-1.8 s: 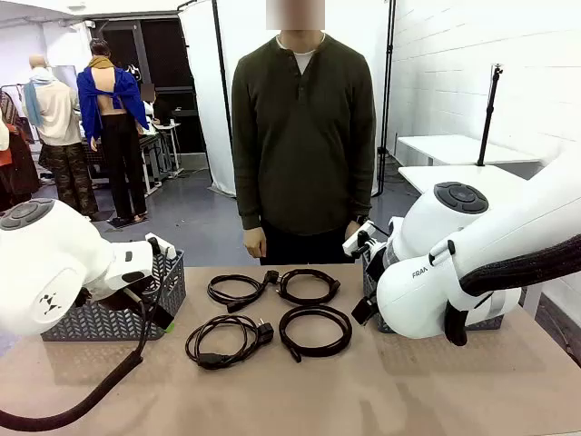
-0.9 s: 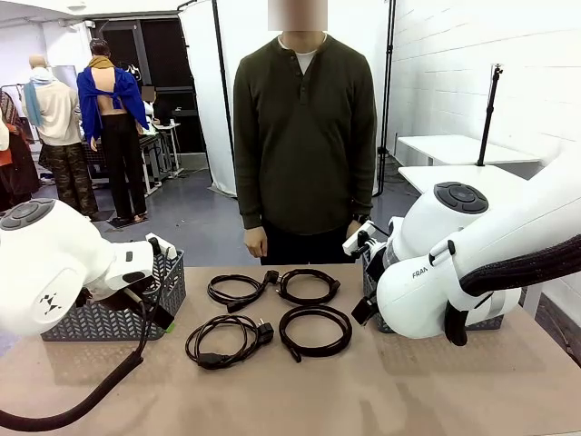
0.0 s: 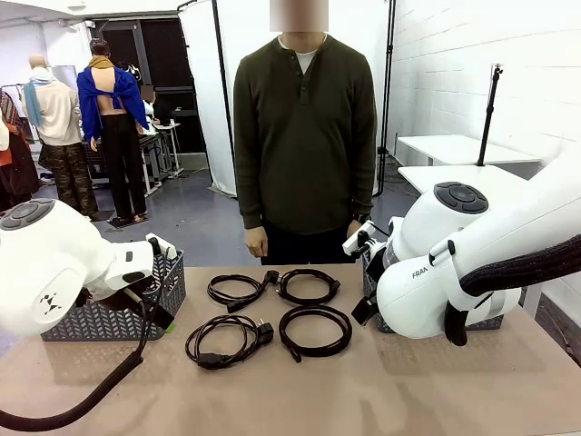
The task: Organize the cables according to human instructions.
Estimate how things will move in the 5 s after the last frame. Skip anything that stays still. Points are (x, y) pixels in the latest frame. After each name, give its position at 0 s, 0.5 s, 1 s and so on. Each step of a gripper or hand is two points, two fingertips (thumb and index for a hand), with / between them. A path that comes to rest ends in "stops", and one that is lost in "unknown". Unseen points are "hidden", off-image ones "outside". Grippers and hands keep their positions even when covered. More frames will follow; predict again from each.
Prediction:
hand on the left: (266, 255)/(260, 256) (265, 255)/(259, 256) (265, 255)/(258, 256) (264, 255)/(258, 256) (264, 255)/(258, 256) (264, 256)/(258, 257) (261, 254)/(255, 255) (268, 246)/(261, 248) (269, 243)/(262, 245) (263, 247)/(257, 248) (257, 250)/(251, 251)
hand on the right: (348, 247)/(352, 253) (348, 252)/(353, 254) (347, 252)/(353, 254) (347, 252)/(352, 253) (347, 252)/(353, 253) (366, 245)/(379, 246) (391, 238)/(410, 239) (397, 239)/(419, 241) stops
robot's left gripper: (170, 328)/(143, 311) (168, 311)/(141, 293) (142, 299)/(121, 278) (111, 294)/(99, 271) stops
robot's right gripper: (389, 301)/(359, 322) (386, 288)/(356, 309) (394, 269)/(371, 289) (411, 262)/(392, 283) (412, 263)/(394, 283) (413, 262)/(395, 283) (413, 262)/(395, 283) (413, 262)/(395, 283) (413, 262)/(395, 283) (413, 262)/(395, 283) (399, 269)/(377, 290)

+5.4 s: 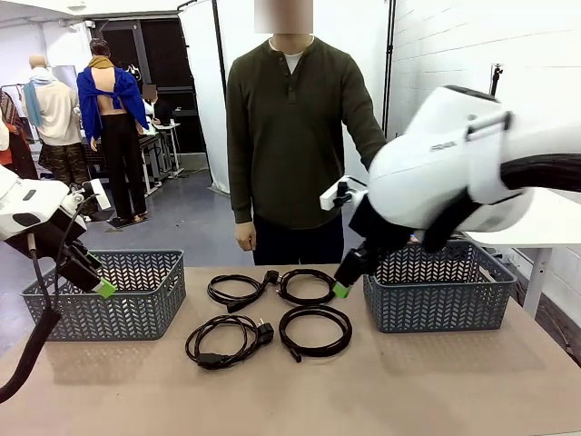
robot's right gripper: (367, 275)/(339, 294) (339, 280)/(309, 298) (333, 284)/(303, 301) (333, 283)/(303, 300) (312, 283)/(279, 296) (329, 318)/(295, 331) (323, 311)/(290, 323) (323, 311)/(290, 324) (320, 317)/(286, 331) (312, 317)/(279, 330) (312, 320)/(278, 333)

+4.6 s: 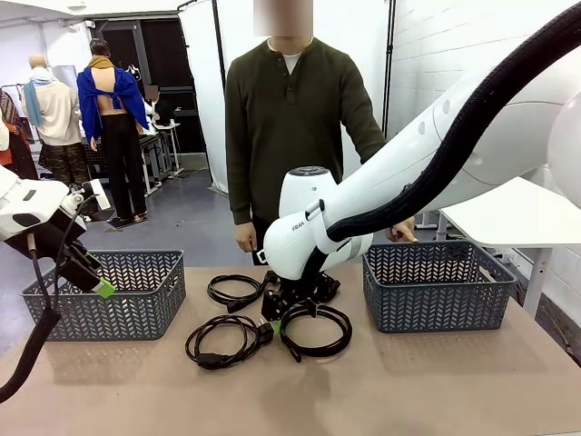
robot's right gripper: (311, 316)/(277, 330) (312, 321)/(278, 333) (311, 321)/(278, 334) (311, 321)/(278, 334) (311, 321)/(277, 333) (310, 323)/(276, 333) (312, 323)/(278, 334) (311, 325)/(277, 335) (313, 326)/(279, 338) (306, 331)/(283, 338) (298, 333)/(291, 335)

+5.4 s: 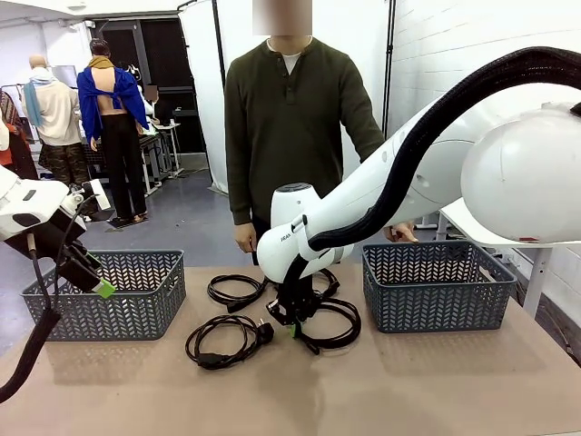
coiled black cable: (327, 325) (331, 311) (327, 285) (328, 249) (336, 240) (341, 238) (351, 235) (386, 236) (417, 245) (421, 251) (421, 259)
hand on the right: (393, 240)/(418, 242) (392, 240)/(418, 242) (391, 240)/(418, 242) (351, 243)/(361, 245) (343, 245)/(348, 246) stops
robot's right gripper: (298, 333)/(293, 335) (301, 317)/(296, 318) (299, 294)/(294, 296) (317, 265)/(315, 268) (335, 262)/(335, 265) (331, 262)/(331, 265) (349, 257)/(349, 260) (394, 257)/(394, 260) (421, 267)/(422, 270) stops

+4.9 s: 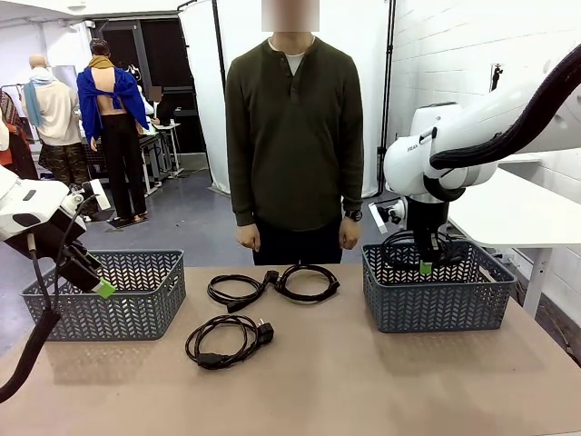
coiled black cable: (421, 251) (421, 292) (421, 300) stops
hand on the right: (340, 247)/(347, 248) (340, 247)/(346, 248) (340, 247)/(346, 248) (340, 246)/(345, 248) (339, 246)/(345, 248) (340, 246)/(345, 248) (339, 246)/(345, 248) (339, 246)/(345, 248) (341, 246)/(347, 248) (367, 243)/(378, 245) (400, 238)/(420, 241)
robot's right gripper: (423, 270)/(425, 273) (421, 264)/(426, 276) (419, 250)/(426, 270) (418, 247)/(424, 268) (416, 238)/(415, 258) (397, 229)/(386, 250) (368, 248)/(352, 270) (361, 262)/(345, 286) stops

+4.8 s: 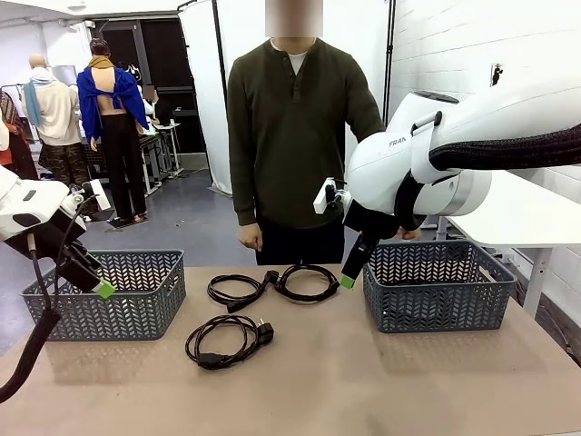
hand on the left: (261, 250)/(255, 248) (267, 245)/(261, 243) (271, 243)/(265, 242) (255, 247)/(251, 245) stops
robot's right gripper: (361, 261)/(345, 285) (361, 261)/(345, 285) (361, 261)/(345, 285) (361, 261)/(346, 285) (365, 253)/(356, 277) (352, 242)/(355, 264) (336, 245)/(344, 267) (338, 244)/(345, 266) (337, 244)/(345, 266) (334, 253)/(341, 275) (326, 262)/(336, 283)

